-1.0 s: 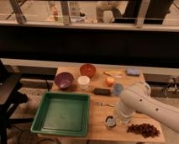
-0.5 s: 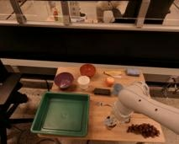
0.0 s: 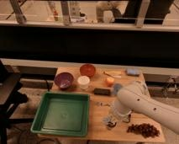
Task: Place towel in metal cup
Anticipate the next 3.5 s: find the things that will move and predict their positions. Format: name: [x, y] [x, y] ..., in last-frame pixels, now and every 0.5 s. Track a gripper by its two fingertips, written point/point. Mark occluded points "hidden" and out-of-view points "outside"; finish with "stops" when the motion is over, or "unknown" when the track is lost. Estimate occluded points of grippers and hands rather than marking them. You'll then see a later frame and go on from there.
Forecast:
blue-grey towel: [108, 121] [106, 121] [106, 119] [106, 119] [106, 119] [105, 120] [104, 122] [104, 123]
robot's right gripper: [111, 118]/[110, 117] [108, 118]/[108, 117] [108, 117]/[108, 116] [109, 117]/[108, 116] [111, 122]/[105, 113] [115, 127]/[102, 108] stops

